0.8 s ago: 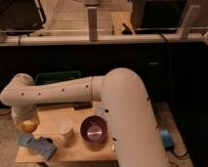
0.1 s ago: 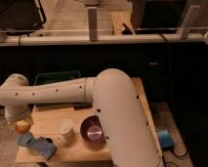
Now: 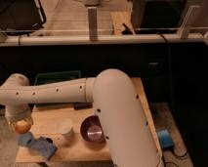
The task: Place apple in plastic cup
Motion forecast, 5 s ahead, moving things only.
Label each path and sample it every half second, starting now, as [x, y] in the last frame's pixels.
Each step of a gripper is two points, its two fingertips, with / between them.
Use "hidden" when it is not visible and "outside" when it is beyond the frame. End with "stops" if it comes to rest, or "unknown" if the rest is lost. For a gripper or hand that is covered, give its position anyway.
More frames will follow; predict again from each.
red-yellow apple: [22, 126] [20, 128] [19, 130] [17, 131] [24, 139] [26, 136] stops
robot's right gripper: [19, 128]/[17, 128] [16, 130]/[15, 130] [22, 129]/[6, 136] [29, 126]/outside stops

